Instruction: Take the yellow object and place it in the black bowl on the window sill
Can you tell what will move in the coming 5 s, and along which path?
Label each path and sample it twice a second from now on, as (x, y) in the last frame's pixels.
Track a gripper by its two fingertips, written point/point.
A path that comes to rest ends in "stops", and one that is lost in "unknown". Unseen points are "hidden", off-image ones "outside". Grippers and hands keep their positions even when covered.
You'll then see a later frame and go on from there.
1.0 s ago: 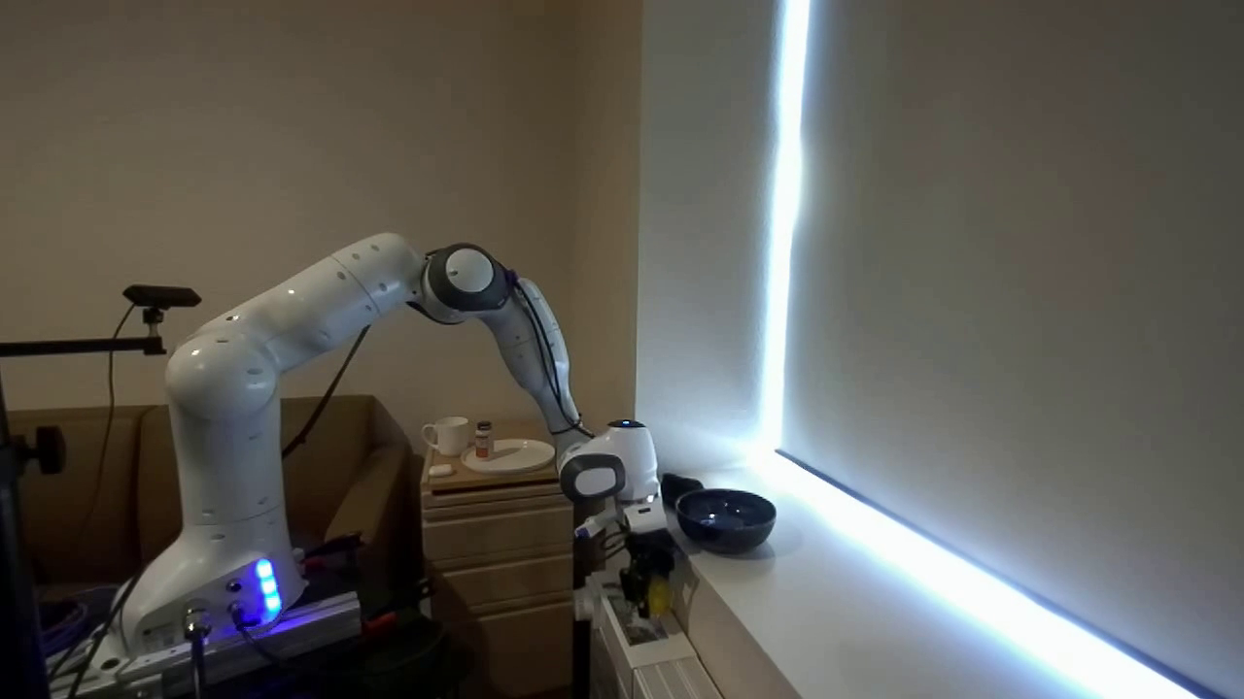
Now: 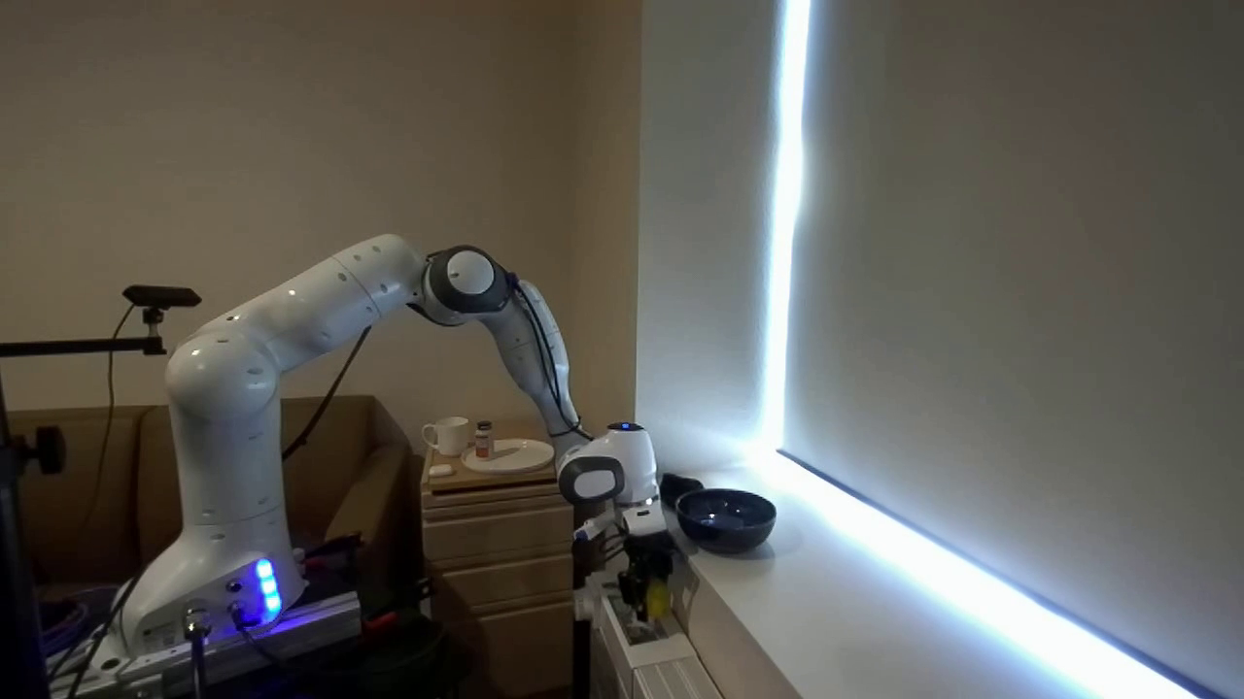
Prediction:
yellow lemon-shaped object: (657, 600) (641, 607) (635, 602) (643, 560) (671, 486) (689, 465) (702, 479) (710, 477) (721, 491) (721, 506) (721, 512)
gripper: (645, 619)/(661, 601) (626, 629)/(642, 611) (621, 636)/(633, 616) (652, 571)/(657, 549) (678, 498)/(681, 477) (689, 489)/(697, 466) (705, 506)/(716, 484) (705, 502)/(715, 480) (716, 512)/(728, 492) (712, 527)/(725, 510) (710, 531)/(727, 518)

